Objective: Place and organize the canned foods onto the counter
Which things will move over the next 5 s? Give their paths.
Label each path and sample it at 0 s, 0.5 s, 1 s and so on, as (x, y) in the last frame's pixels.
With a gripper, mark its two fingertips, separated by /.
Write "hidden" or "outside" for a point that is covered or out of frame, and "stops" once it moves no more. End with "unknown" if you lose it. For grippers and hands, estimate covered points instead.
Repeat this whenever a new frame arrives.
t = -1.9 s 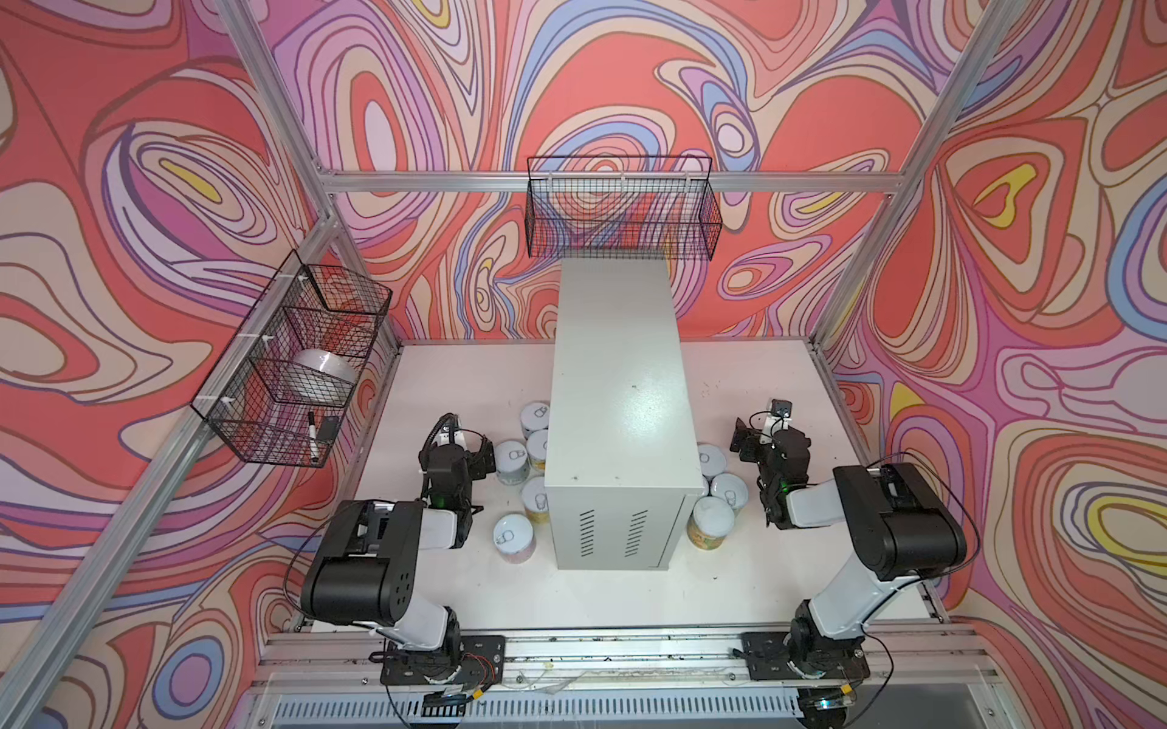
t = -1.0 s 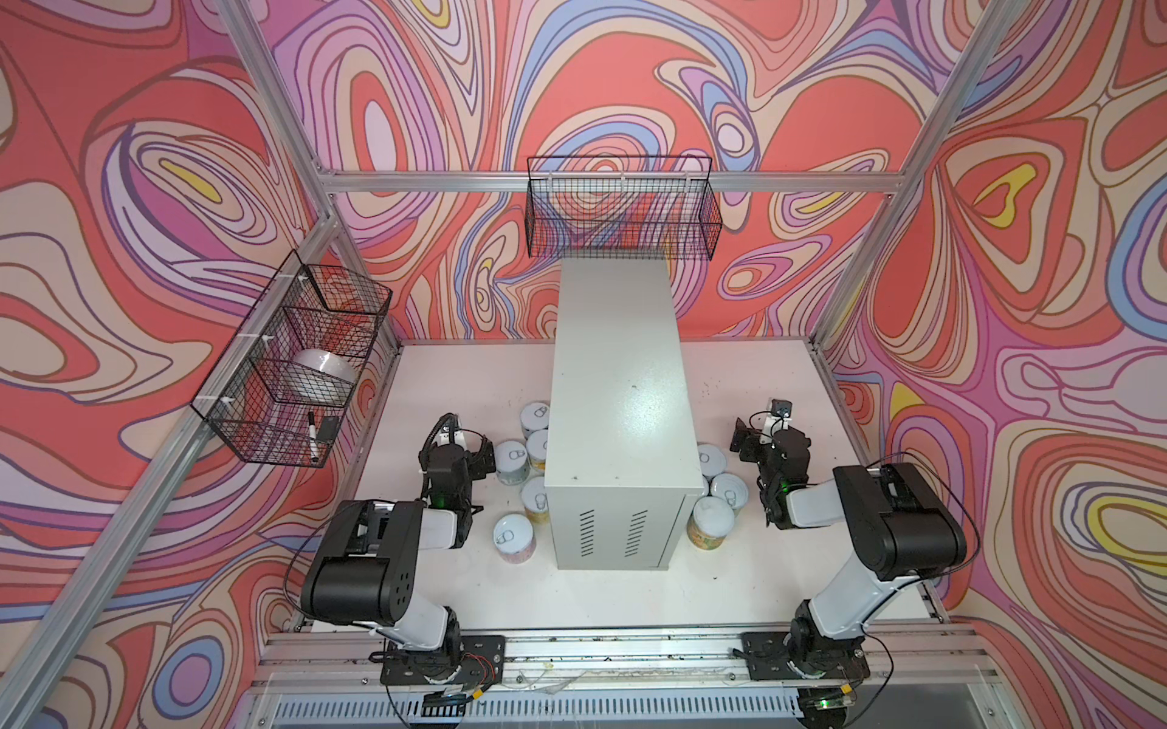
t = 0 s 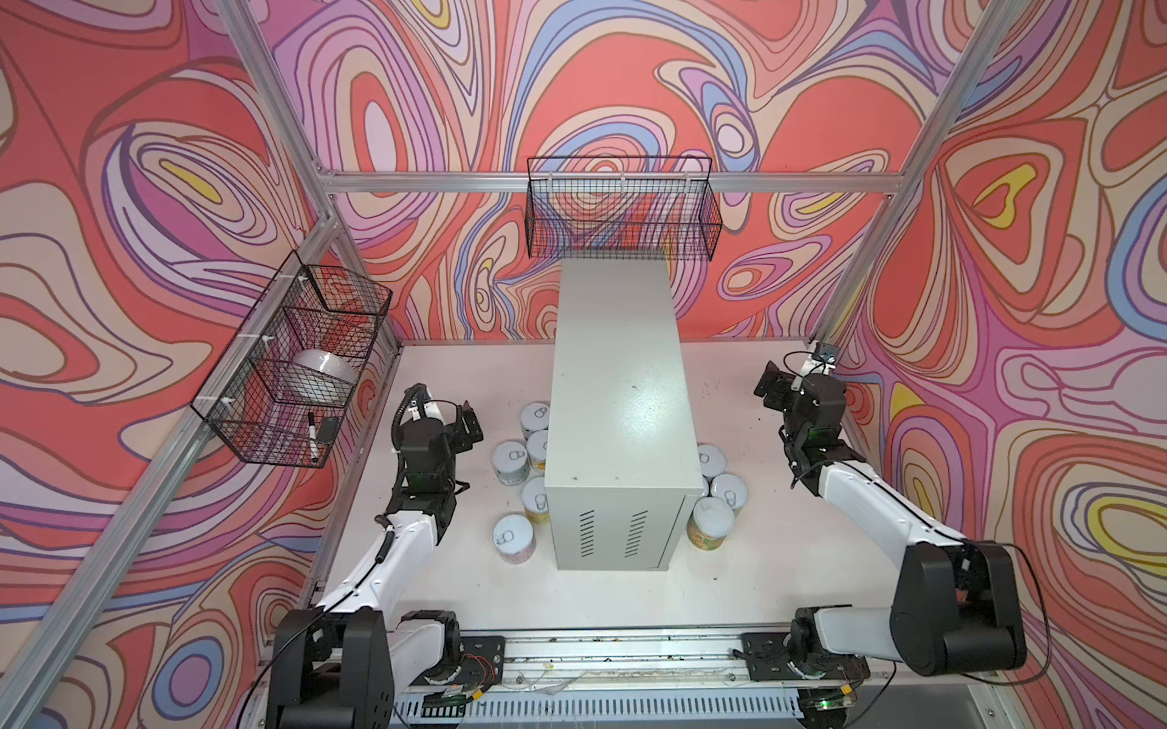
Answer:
orange-yellow can with white lid: (709, 523) (709, 523) (709, 523) (709, 523) (709, 523) (709, 523) hidden hidden hidden hidden (698, 325)
robot's left gripper: (420, 416)/(467, 403) (436, 438)/(486, 424) (452, 465)/(500, 453) (459, 470)/(506, 459) (464, 474)/(509, 462) (470, 475)/(513, 463) (473, 477)/(517, 465) (471, 475)/(515, 463) (449, 435)/(498, 420) (444, 385)/(499, 377) (460, 349)/(514, 349)
robot's right gripper: (769, 364)/(813, 376) (725, 405)/(772, 413) (704, 491)/(751, 497) (705, 515)/(748, 525) (693, 512)/(733, 521) (693, 509)/(731, 519) (692, 514)/(731, 524) (699, 514)/(735, 524) (705, 495)/(743, 504) (724, 383)/(772, 387) (660, 302)/(703, 298)

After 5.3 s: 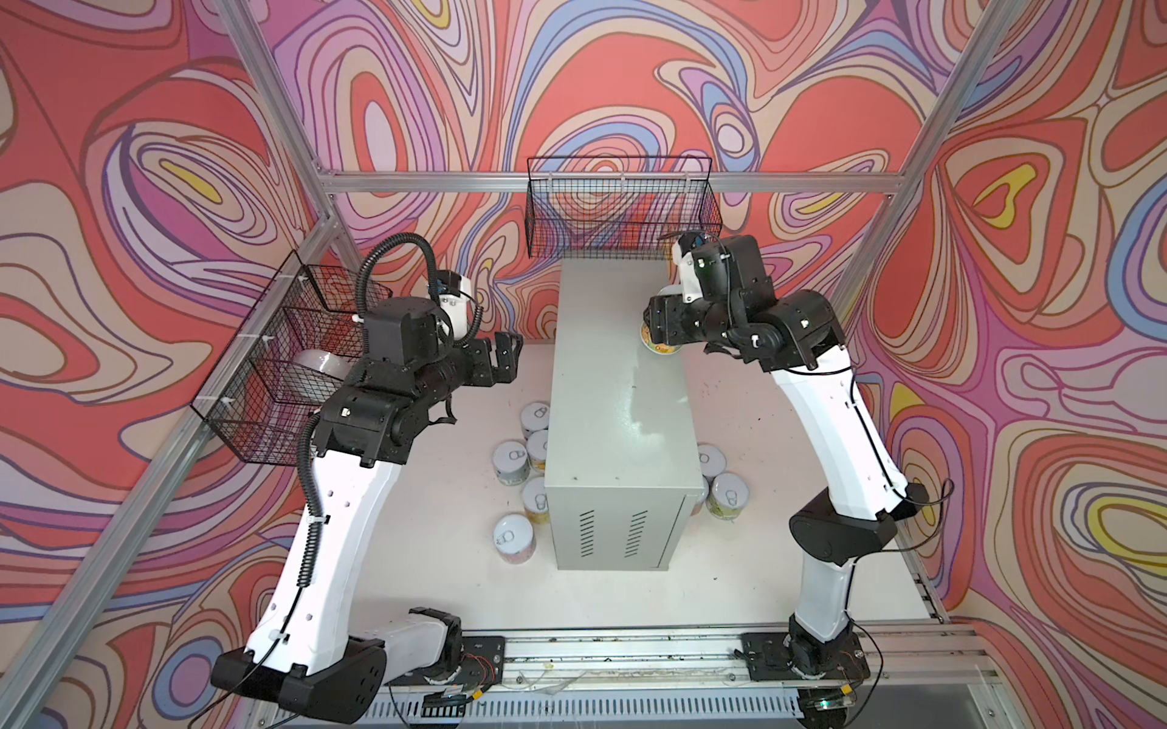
orange-yellow can with white lid: (662, 323) (654, 323) (653, 324) (654, 323) (654, 321) (648, 309) (639, 284) (636, 272) (641, 266) stops
robot's left gripper: (469, 338)/(521, 340) (475, 342)/(527, 344) (477, 342)/(529, 345) (474, 352)/(526, 355) (479, 363)/(529, 366) (481, 360)/(530, 363) (483, 359)/(532, 362) (481, 358)/(530, 360) (483, 356)/(530, 358) (483, 359)/(531, 360) (474, 384)/(523, 383)
robot's right gripper: (646, 315)/(686, 310) (635, 313)/(674, 308) (619, 294)/(665, 291) (686, 274)/(729, 271) (648, 359)/(684, 354) (641, 329)/(665, 328) (631, 293)/(655, 293) (628, 287)/(653, 287) (635, 277)/(666, 276) stops

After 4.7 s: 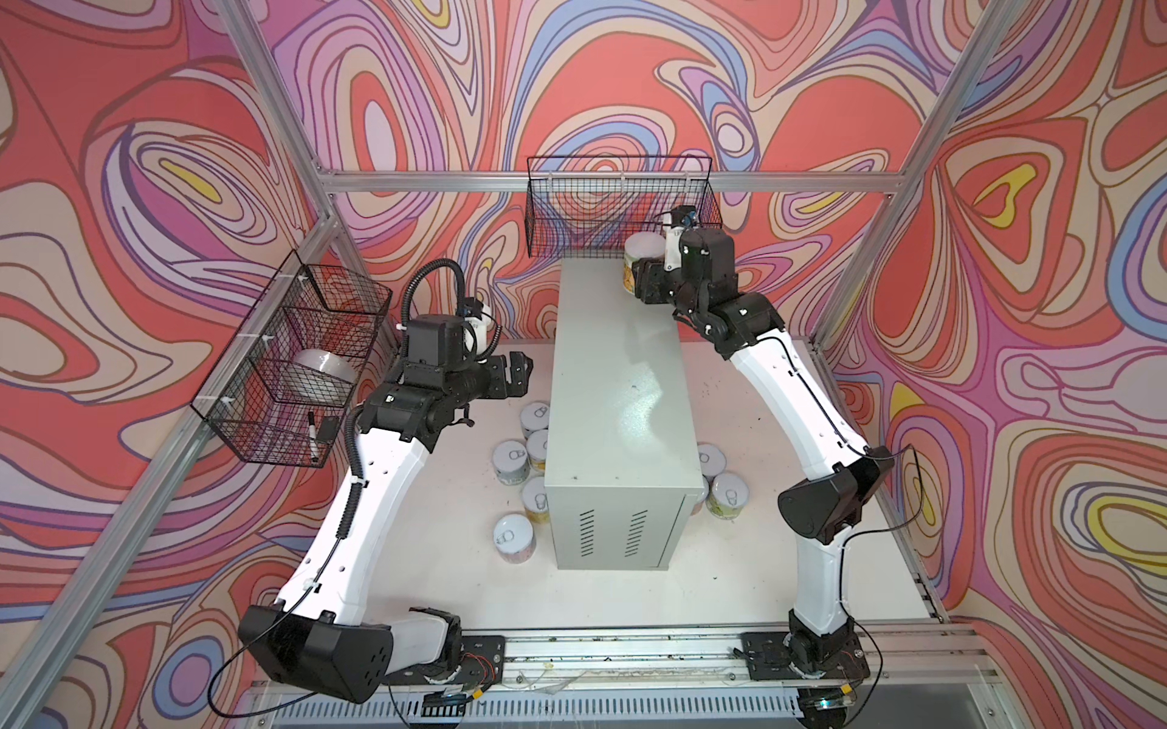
robot's left gripper: (483, 364)/(531, 364) (464, 409)/(515, 406) (459, 484)/(509, 478) (481, 525)/(529, 517) (487, 540)/(534, 532) (497, 532)/(541, 525) (491, 543)/(532, 535) (492, 537)/(526, 530) (485, 517)/(522, 512) (468, 380)/(513, 383) (536, 316)/(575, 325)
robot's right gripper: (635, 265)/(664, 265) (651, 270)/(687, 269) (740, 369)/(783, 374) (743, 425)/(787, 436) (733, 428)/(776, 439) (725, 430)/(767, 440) (719, 436)/(760, 445) (717, 436)/(757, 446) (719, 434)/(759, 444) (752, 398)/(796, 410) (747, 347)/(790, 356)

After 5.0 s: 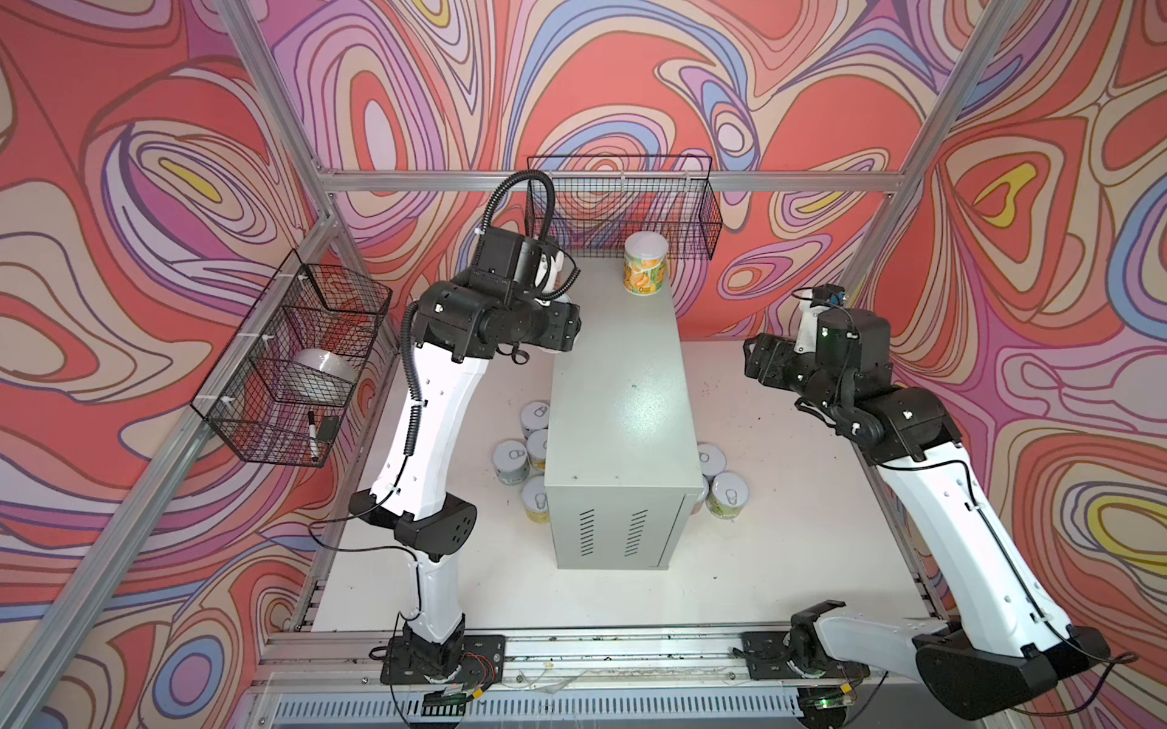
pink can with pull tab: hidden hidden (574, 328) (576, 326) (577, 325) (579, 320) (588, 304) (593, 287) (591, 276) stops
robot's left gripper: (539, 318)/(578, 327) (558, 320)/(595, 328) (562, 311)/(609, 320) (560, 275)/(613, 287) (524, 331)/(559, 339) (551, 334)/(579, 339) (572, 315)/(593, 319) (575, 294)/(596, 297) (576, 283)/(597, 285) (572, 283)/(597, 285) (496, 294)/(554, 299)
robot's right gripper: (746, 343)/(789, 352) (724, 323)/(763, 329) (702, 324)/(740, 329) (701, 322)/(739, 327) (708, 329)/(744, 334) (708, 337)/(745, 343) (712, 337)/(748, 343) (716, 339)/(753, 345) (716, 339)/(754, 345) (716, 339)/(754, 345) (720, 373)/(760, 378)

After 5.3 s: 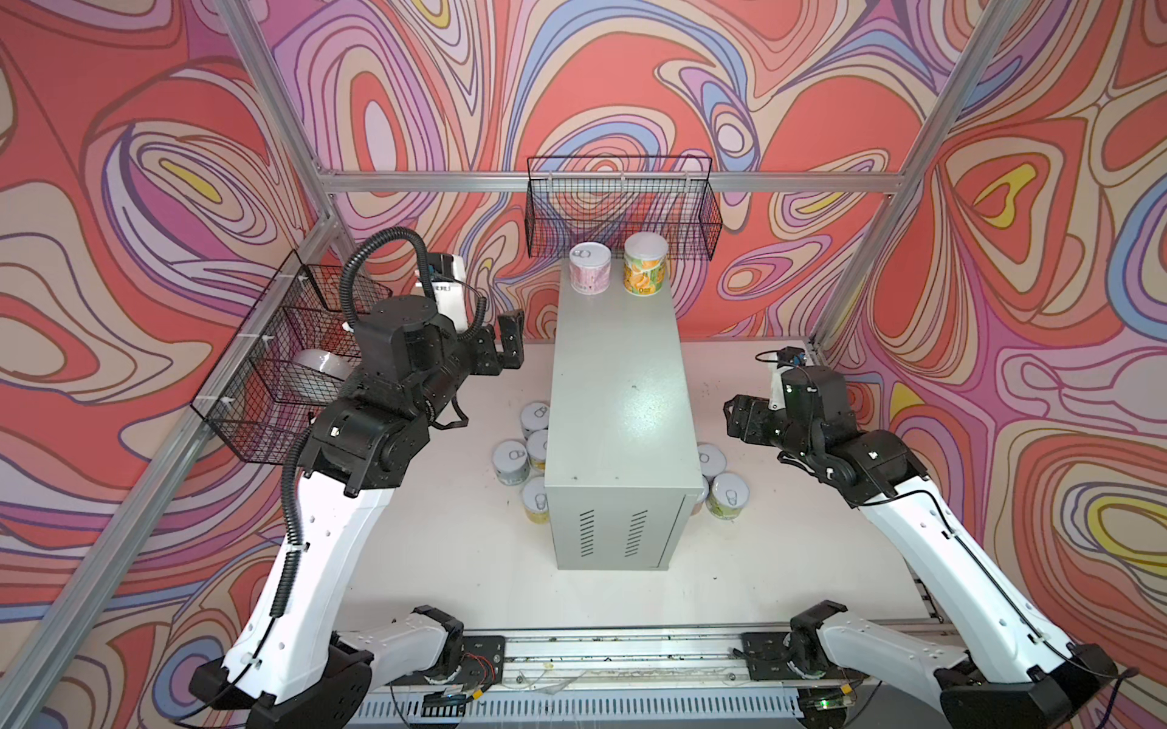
green can with pull tab: (728, 496) (728, 496) (728, 496) (728, 496) (728, 496) (728, 496) (728, 496) (740, 477) hidden (671, 303) (646, 315)
robot's left gripper: (460, 314)/(522, 315) (446, 439)/(502, 438) (472, 473)/(521, 469) (481, 472)/(527, 467) (484, 471)/(529, 466) (485, 471)/(531, 465) (486, 471)/(531, 465) (482, 460)/(529, 455) (437, 401)/(492, 393) (468, 364)/(518, 363) (489, 358)/(539, 362)
robot's right gripper: (725, 406)/(767, 412) (735, 457)/(777, 464) (725, 486)/(764, 497) (713, 485)/(750, 498) (710, 493)/(744, 507) (716, 490)/(752, 505) (717, 487)/(750, 498) (726, 476)/(761, 486) (749, 356)/(790, 363) (670, 288)/(709, 285) (603, 327)/(640, 317)

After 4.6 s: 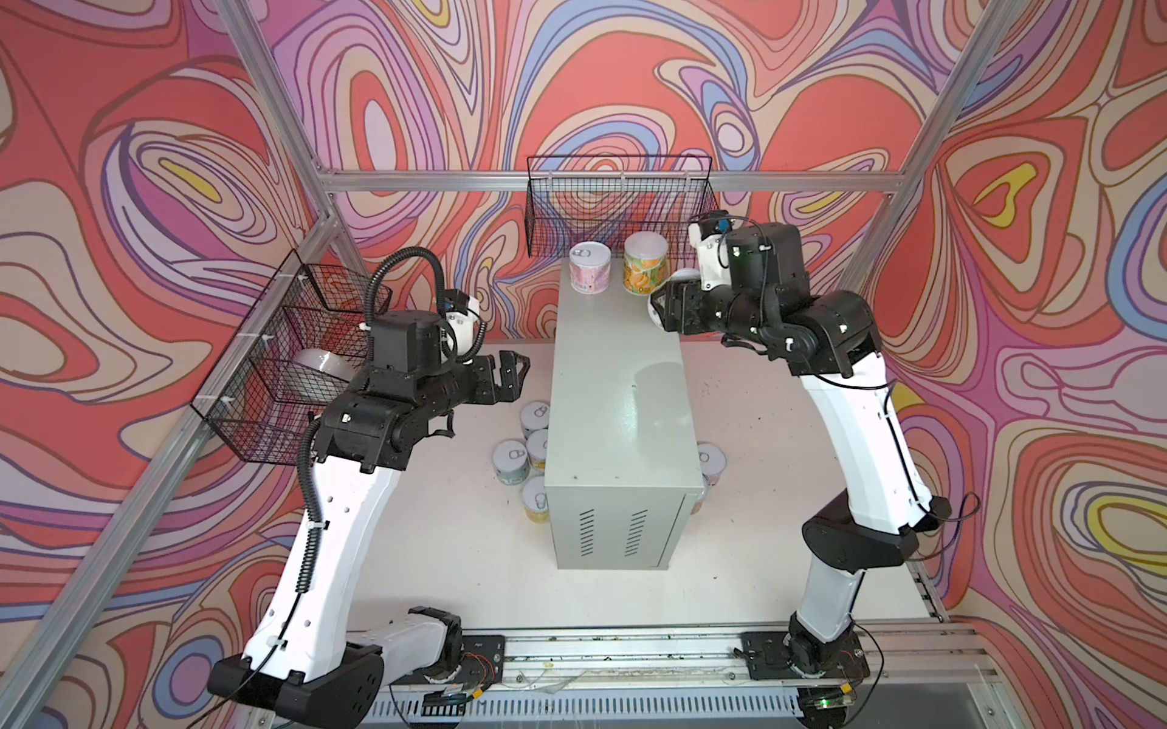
green can with pull tab: (671, 303) (640, 319) (613, 332) (608, 334) (607, 335) (607, 335) (606, 333) (601, 323) (596, 312) (592, 303) (591, 297)
robot's left gripper: (477, 362)/(528, 363) (490, 359)/(540, 363) (502, 371)/(551, 376) (508, 368)/(555, 373) (510, 365)/(558, 369) (531, 356)/(579, 367) (566, 351)/(610, 362) (573, 332)/(614, 341) (576, 320)/(615, 328) (568, 312)/(606, 319) (570, 305)/(607, 312)
robot's right gripper: (654, 299)/(692, 294) (599, 331)/(634, 321) (592, 336)/(627, 327) (586, 330)/(622, 322) (574, 316)/(617, 307) (617, 284)/(664, 278) (649, 305)/(696, 300) (666, 306)/(713, 302) (672, 309)/(719, 306) stops

